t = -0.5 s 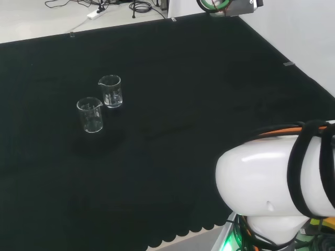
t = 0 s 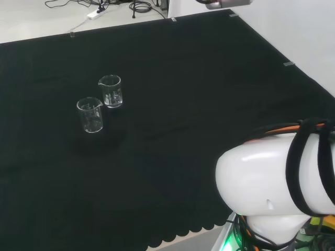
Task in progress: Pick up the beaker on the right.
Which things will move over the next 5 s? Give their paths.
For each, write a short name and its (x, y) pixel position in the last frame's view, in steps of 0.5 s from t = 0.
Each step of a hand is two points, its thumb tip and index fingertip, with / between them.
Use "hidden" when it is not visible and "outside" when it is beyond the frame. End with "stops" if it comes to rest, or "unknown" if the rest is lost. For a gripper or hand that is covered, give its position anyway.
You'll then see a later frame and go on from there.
black and white robot hand: outside outside outside outside outside (152, 33)/(152, 8) (146, 43)/(145, 18) (135, 58)/(132, 35) (125, 72)/(121, 49) (122, 78)/(119, 55) (120, 84)/(116, 62)

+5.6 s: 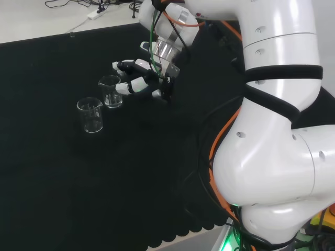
black and white robot hand: (118, 88)/(114, 66) (115, 90)/(112, 68) (114, 92)/(111, 70) (111, 92)/(108, 72) (109, 92)/(106, 72) (107, 93)/(104, 72) (106, 93)/(102, 73) (104, 94)/(100, 74) (102, 95)/(100, 77) (100, 95)/(100, 80) (98, 95)/(101, 82)

